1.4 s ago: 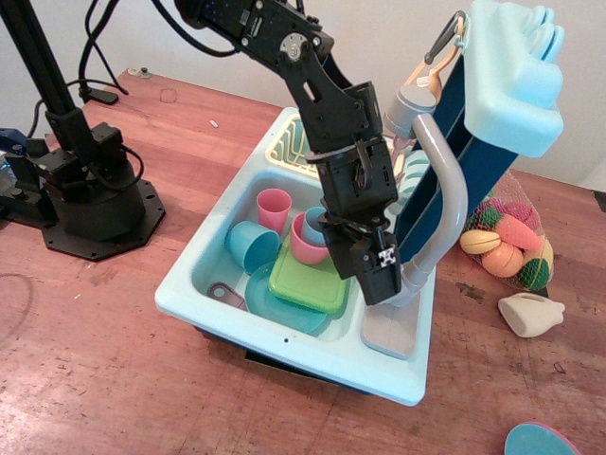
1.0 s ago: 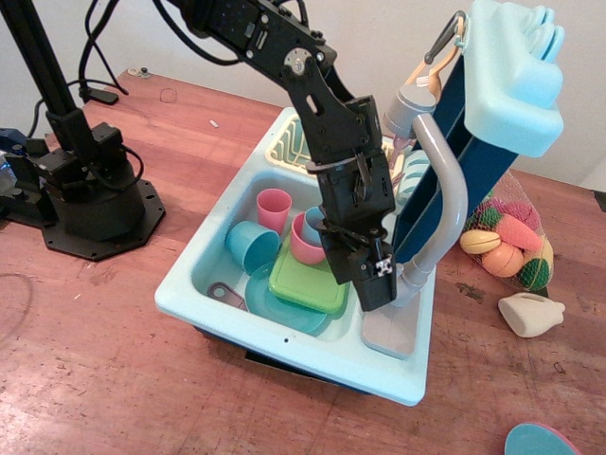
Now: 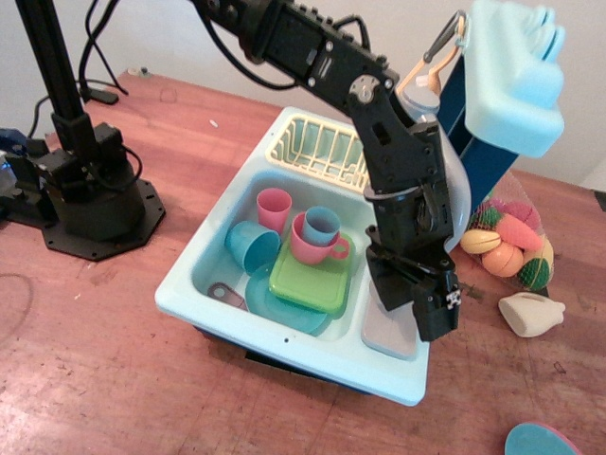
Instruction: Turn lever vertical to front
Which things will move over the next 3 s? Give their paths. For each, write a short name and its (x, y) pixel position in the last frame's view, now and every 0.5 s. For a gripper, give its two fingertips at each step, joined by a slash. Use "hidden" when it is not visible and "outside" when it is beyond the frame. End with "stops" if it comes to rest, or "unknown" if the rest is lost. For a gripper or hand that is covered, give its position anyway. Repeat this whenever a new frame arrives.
black robot gripper: (439, 335)/(399, 304) (414, 315)/(376, 293) (388, 295)/(352, 281) (363, 275)/(329, 270) (317, 258)/(287, 254) (276, 245)/(249, 240) (276, 246)/(248, 242)

